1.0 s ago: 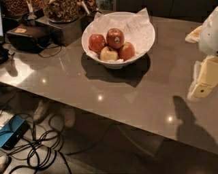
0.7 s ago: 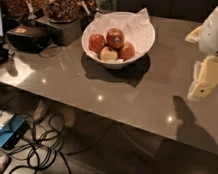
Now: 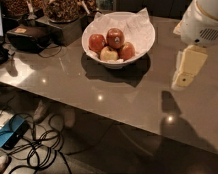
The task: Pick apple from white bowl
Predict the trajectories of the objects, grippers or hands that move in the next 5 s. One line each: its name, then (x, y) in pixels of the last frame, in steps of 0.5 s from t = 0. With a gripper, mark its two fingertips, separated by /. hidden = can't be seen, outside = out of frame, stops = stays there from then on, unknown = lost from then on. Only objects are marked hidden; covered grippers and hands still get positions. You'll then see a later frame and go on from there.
robot gripper with yellow fingers: (176, 88)/(175, 32) (168, 83)/(165, 27) (168, 83)/(165, 27) (147, 68)/(151, 18) (138, 61)/(143, 15) (131, 57)/(138, 13) (116, 50)/(127, 12) (114, 47)/(127, 13) (110, 40)/(127, 14) (111, 39)/(128, 14) (106, 37)/(125, 15)

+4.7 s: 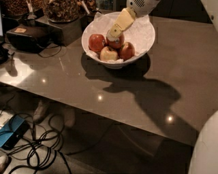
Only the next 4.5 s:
red apple with sticker: (115, 38) (115, 38) (115, 38) (115, 38) (115, 38) (115, 38) (115, 38) (114, 38) (114, 33) (113, 29)
robot gripper with yellow fingers: (110, 39)/(128, 14) (103, 36)/(123, 15) (101, 38)/(121, 19) (102, 41)/(122, 25) (103, 43)/(124, 29) (104, 45)/(125, 33) (106, 46)/(124, 35) (108, 46)/(121, 35) (108, 42)/(119, 31) (108, 38)/(119, 26)

